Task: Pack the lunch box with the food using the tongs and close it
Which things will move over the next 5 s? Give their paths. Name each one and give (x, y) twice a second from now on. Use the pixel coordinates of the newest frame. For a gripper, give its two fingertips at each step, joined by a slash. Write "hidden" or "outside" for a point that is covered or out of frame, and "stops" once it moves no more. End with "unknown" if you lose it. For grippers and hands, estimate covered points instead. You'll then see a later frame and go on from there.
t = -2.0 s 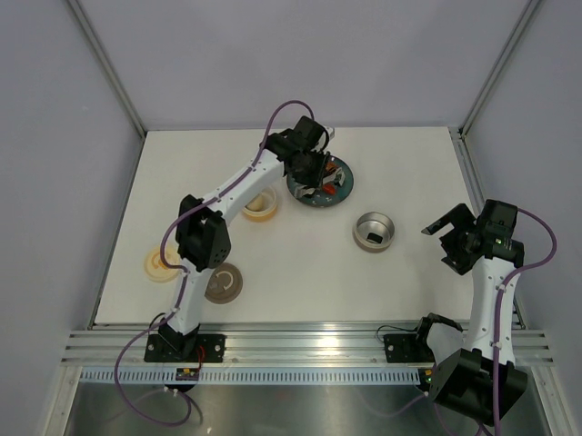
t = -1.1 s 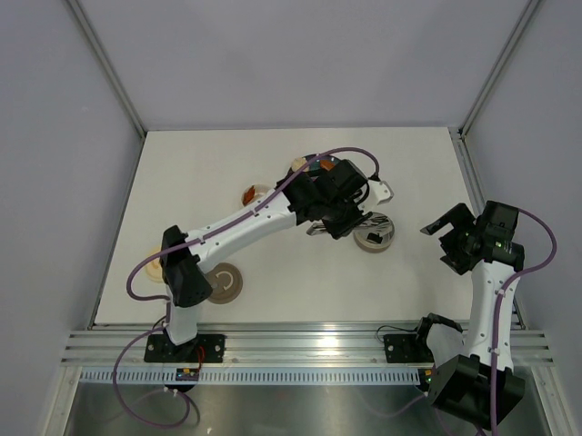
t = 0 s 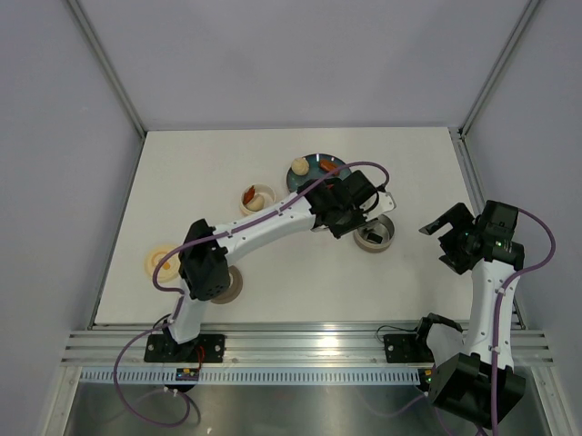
metal tongs: (346, 225) (348, 226) (345, 217) (325, 187) (274, 182) (220, 167) (215, 189) (215, 194) stops
robot's left gripper: (340, 222)/(343, 229) (340, 219)/(347, 234) (343, 211)/(351, 226) (315, 187)/(326, 195) (265, 189)/(277, 191) (215, 178)/(227, 174) (201, 194)/(221, 187) (191, 193)/(220, 184) (184, 238)/(210, 226) (219, 258)/(232, 254) (234, 269)/(244, 267)

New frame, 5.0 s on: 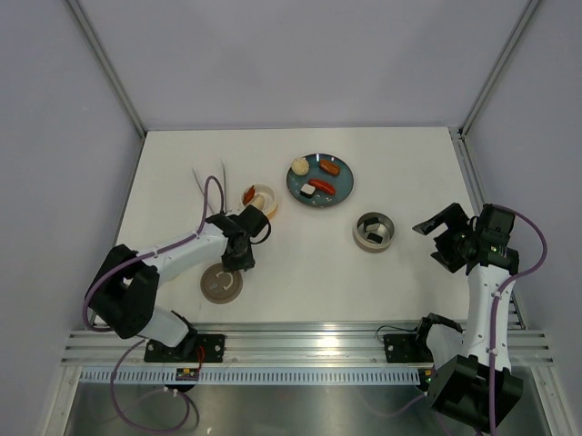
round brown lid: (221, 282) (236, 277) (285, 279) (304, 284) (308, 285) (311, 285) (312, 284) (313, 283) (314, 283) (315, 283) (317, 280)
robot's left gripper: (234, 270)/(244, 268) (256, 272)/(257, 272) (316, 282)/(320, 283) (307, 260)/(310, 261) (299, 278)/(299, 278) (301, 284)/(301, 284) (304, 283)/(304, 283) (304, 283)/(304, 283) stops
robot's right gripper: (415, 227)/(433, 253) (415, 228)/(433, 253) (415, 228)/(433, 253) (392, 229)/(413, 250) (325, 266)/(349, 278) (310, 269)/(325, 277) (313, 272)/(330, 280) (311, 275)/(328, 283) (310, 274)/(326, 282) (308, 272)/(323, 278) (315, 281)/(320, 282)

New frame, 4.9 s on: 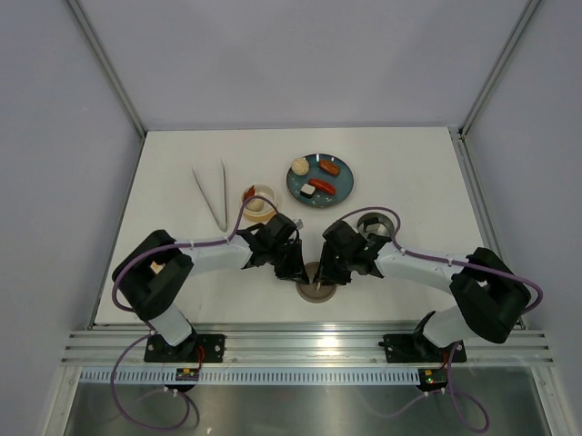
round brown lid: (316, 282) (329, 260) (353, 234) (379, 216) (377, 217) (375, 221) (374, 223) (375, 225) stops
robot's left gripper: (308, 281)/(308, 281) (299, 282)/(305, 281) (271, 244)/(290, 242) (264, 255)/(283, 253) (263, 259)/(281, 257) stops
robot's right gripper: (315, 280)/(323, 282) (326, 268)/(326, 268) (356, 234)/(356, 234) (385, 212)/(385, 212) (379, 218)/(379, 218) (376, 221)/(376, 221) (379, 223)/(379, 223) (377, 224)/(377, 224) (378, 226)/(378, 226) (383, 232)/(383, 232) (380, 231)/(380, 231)

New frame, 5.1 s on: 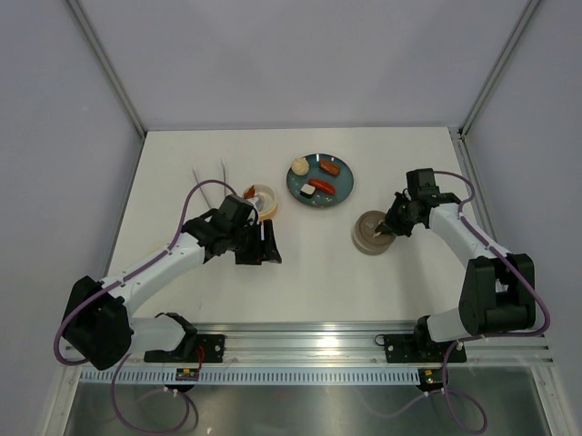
round yellow lid with orange tab: (164, 263) (164, 263) (164, 263) (164, 263) (164, 263) (164, 263) (164, 263) (174, 264) (193, 269) (210, 275) (218, 277)
robot's left gripper: (262, 262)/(280, 260) (263, 262)/(281, 260) (263, 262)/(281, 260) (262, 264)/(280, 262) (243, 259)/(262, 254) (199, 248)/(218, 239) (163, 268)/(182, 251) (178, 269)/(198, 253) (224, 267)/(247, 259) (208, 258)/(230, 250) (200, 271)/(225, 262)
robot's right gripper: (379, 231)/(379, 231) (378, 229)/(378, 229) (377, 231)/(377, 231) (376, 230)/(376, 230) (373, 227)/(385, 233) (372, 220)/(392, 230) (372, 214)/(395, 224) (367, 215)/(389, 225) (367, 216)/(389, 226) (369, 217)/(391, 227) (344, 227)/(368, 235)

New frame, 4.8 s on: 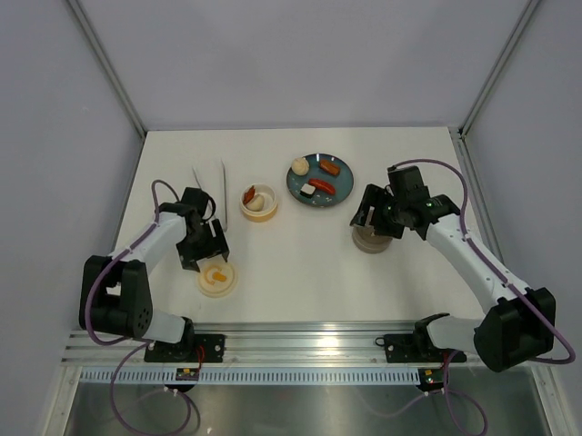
round yellow lid with orange tab: (216, 277) (221, 278) (227, 278) (232, 277) (235, 276) (237, 278) (239, 280) (237, 278) stops
robot's left gripper: (200, 269)/(225, 260) (204, 275)/(228, 266) (215, 277)/(236, 265) (219, 276)/(239, 264) (223, 275)/(243, 264) (226, 278)/(246, 268) (228, 279)/(248, 269) (238, 271)/(255, 262) (235, 271)/(253, 262) (223, 270)/(245, 264) (225, 274)/(241, 272)
robot's right gripper: (351, 223)/(375, 232) (312, 244)/(336, 248) (281, 262)/(304, 263) (266, 274)/(269, 274) (259, 278)/(260, 278) (260, 279)/(261, 279) (262, 278)/(263, 278) (258, 278)/(259, 278) (258, 277)/(258, 277) (274, 278)/(275, 278) (316, 254)/(319, 254)

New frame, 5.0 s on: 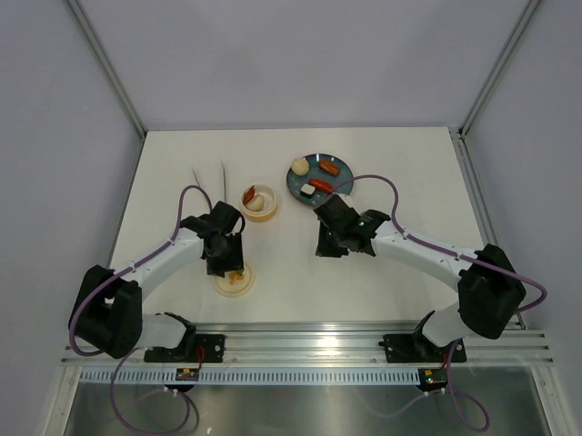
robot's left gripper: (225, 274)/(240, 272) (231, 273)/(235, 273) (245, 268)/(246, 268) (248, 267)/(249, 266) (230, 272)/(247, 266) (217, 272)/(236, 267) (214, 277)/(234, 271) (219, 276)/(235, 271) (221, 273)/(235, 269) (223, 272)/(233, 269) (233, 272)/(234, 271)

